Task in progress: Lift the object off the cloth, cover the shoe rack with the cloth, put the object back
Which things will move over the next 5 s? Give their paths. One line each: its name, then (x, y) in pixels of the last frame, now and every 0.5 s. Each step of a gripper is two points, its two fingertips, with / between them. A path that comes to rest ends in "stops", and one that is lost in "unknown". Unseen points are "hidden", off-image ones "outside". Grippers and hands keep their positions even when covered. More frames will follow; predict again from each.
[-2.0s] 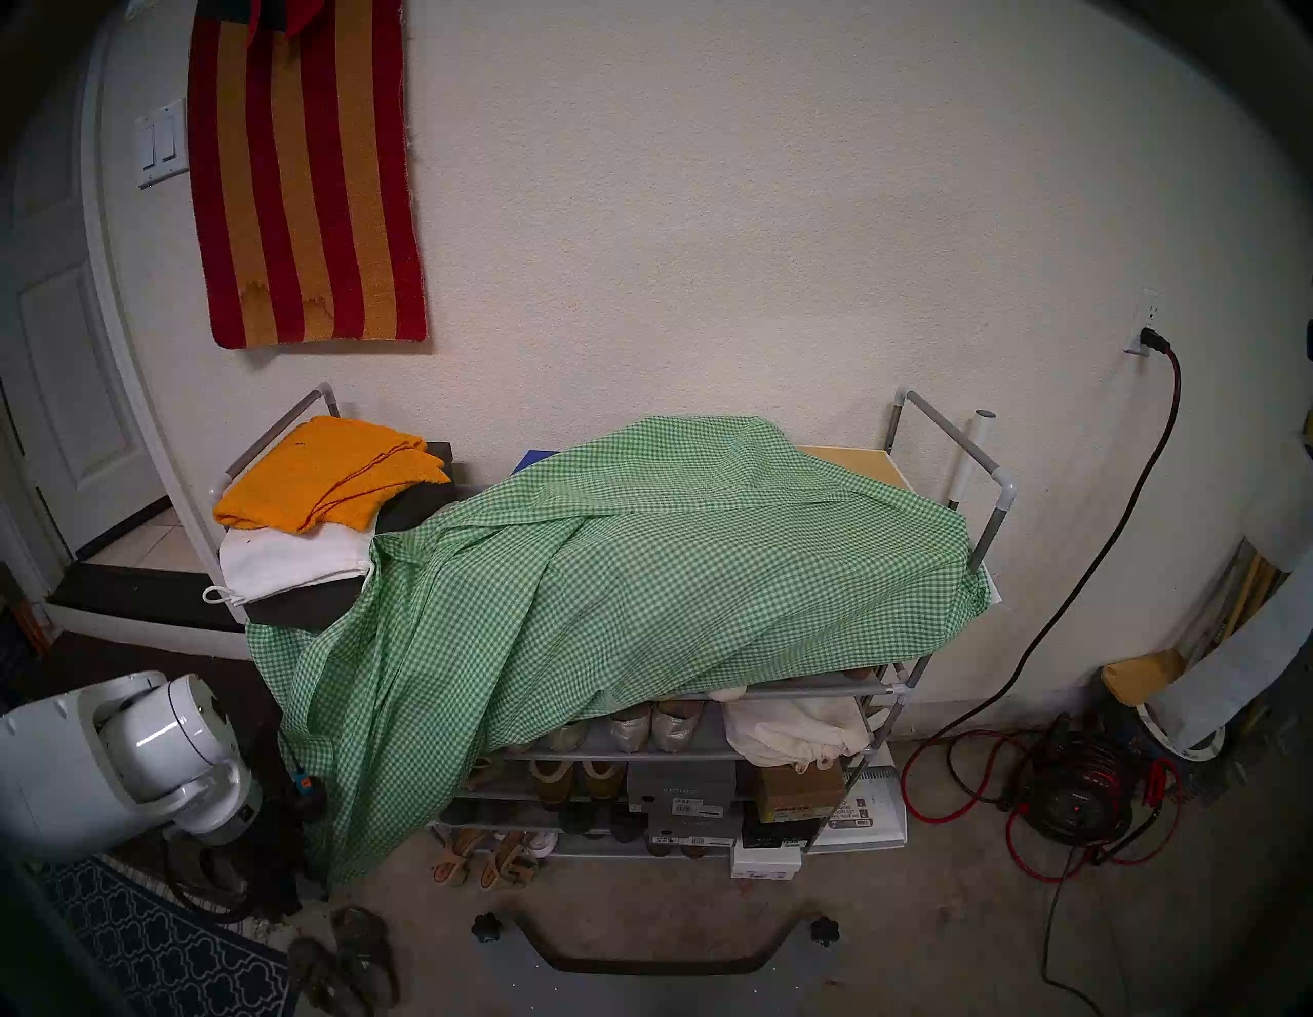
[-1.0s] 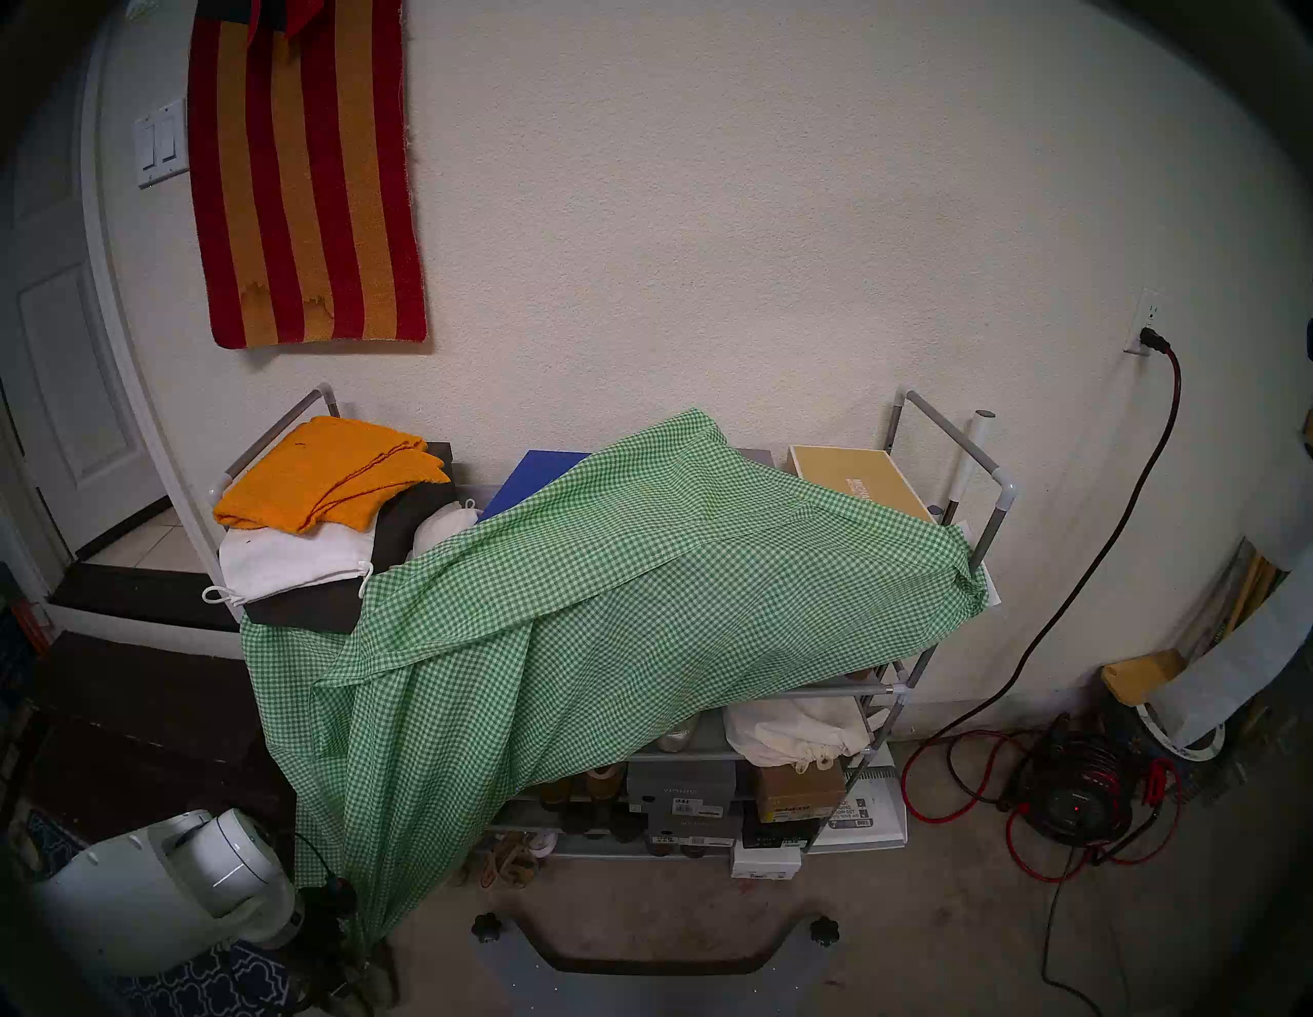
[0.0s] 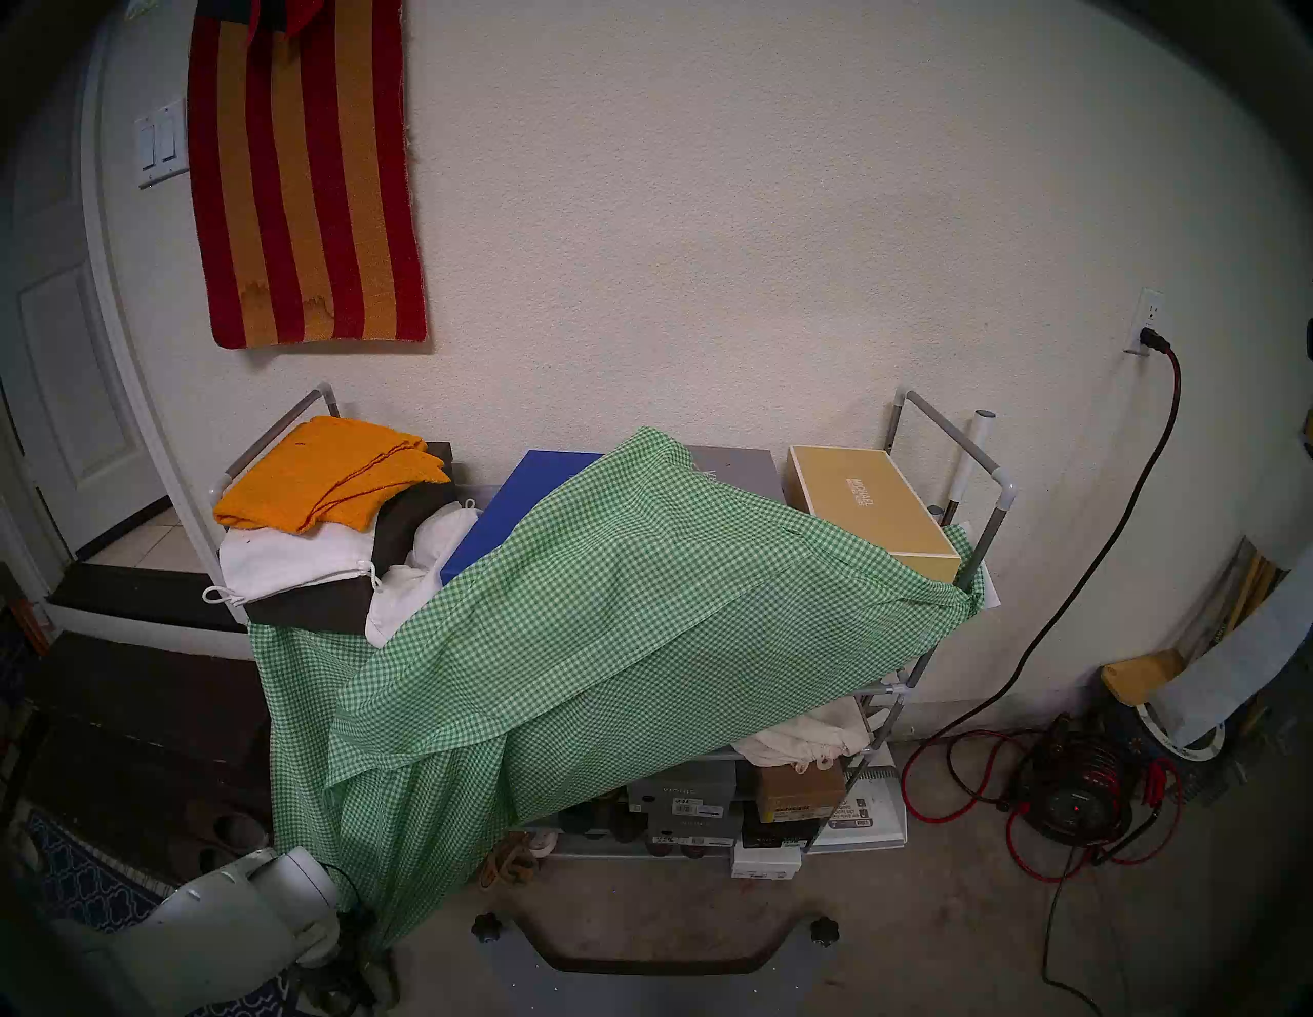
green checkered cloth: (581, 664) (583, 695) (570, 767) (581, 764) (591, 762) stops
left gripper: (377, 945)/(367, 953) (371, 949)/(361, 958) (375, 972)/(338, 988) (360, 896)/(320, 911) (345, 820)/(301, 833) (299, 763)/(253, 776) (243, 717)/(197, 729) (173, 645)/(131, 657) (140, 598)/(102, 607) (119, 558)/(82, 563) (97, 518)/(63, 519)

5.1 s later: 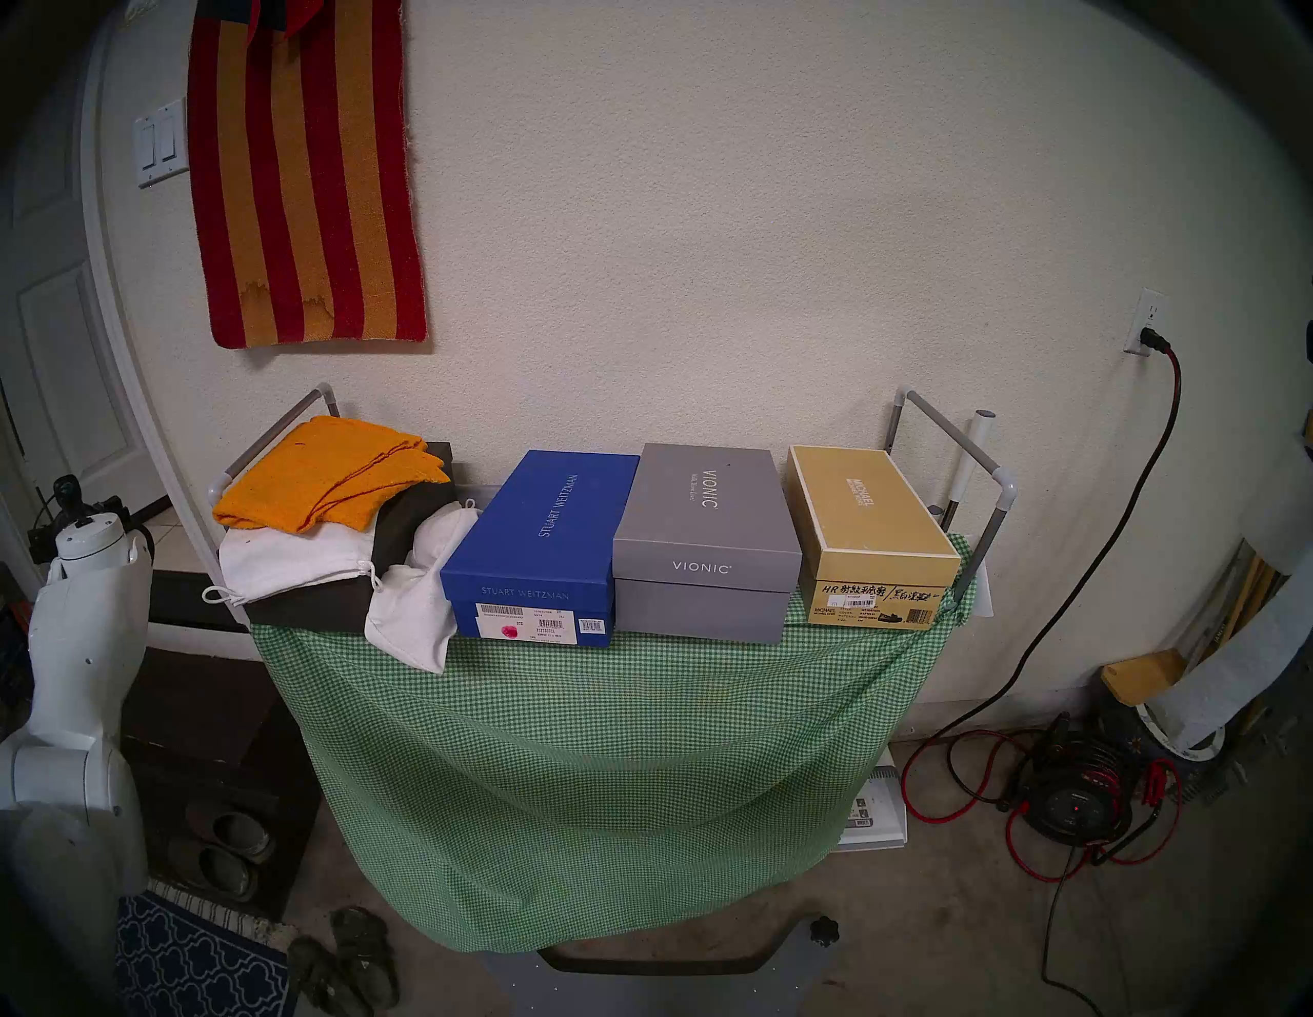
white toilet paper roll: (1290, 513) (1290, 513) (1289, 511) (1266, 475) (1218, 411) (1110, 326) (966, 283) (852, 317) (793, 349) (775, 392) (753, 445)
left gripper: (92, 511)/(59, 511) (60, 514)/(27, 514) (43, 531)/(10, 530) (35, 549)/(4, 547) (30, 563)/(2, 561) stops
right gripper: outside outside outside outside (1242, 381)/(1251, 382) (1141, 290)/(1154, 290) (996, 241)/(1010, 240) (875, 277)/(891, 272) (810, 314)/(826, 307) (788, 363)/(801, 354) (763, 418)/(775, 408)

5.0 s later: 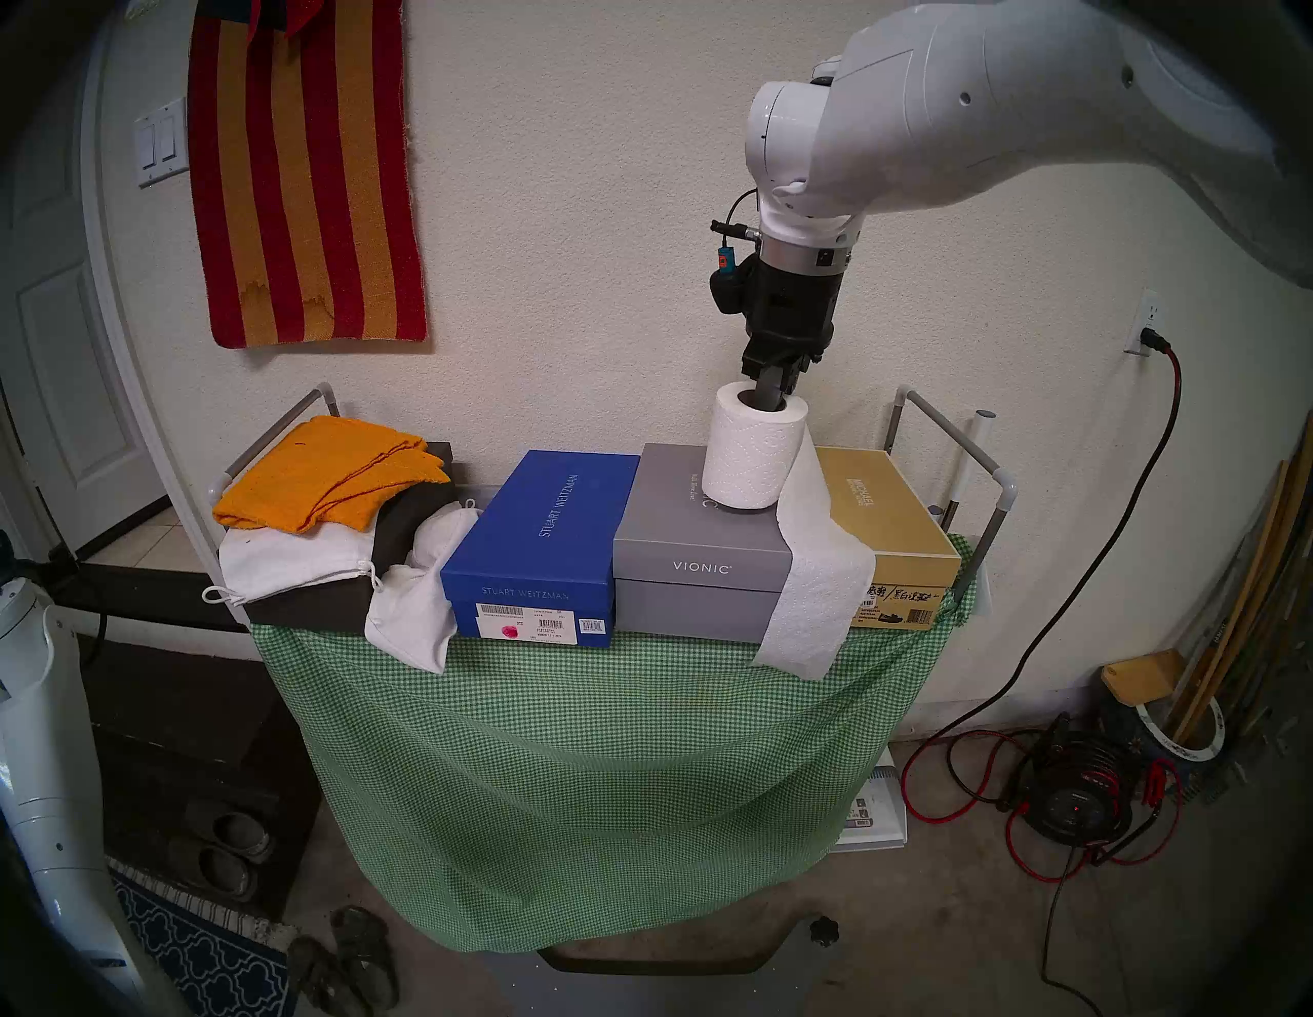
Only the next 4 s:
right gripper: (763, 418)/(775, 408) (757, 437)/(776, 422) (747, 441)/(786, 408) (751, 431)/(786, 404) (766, 368)/(804, 338) (782, 306)/(822, 272) (883, 182)/(930, 156) (1036, 66)/(1087, 59) outside

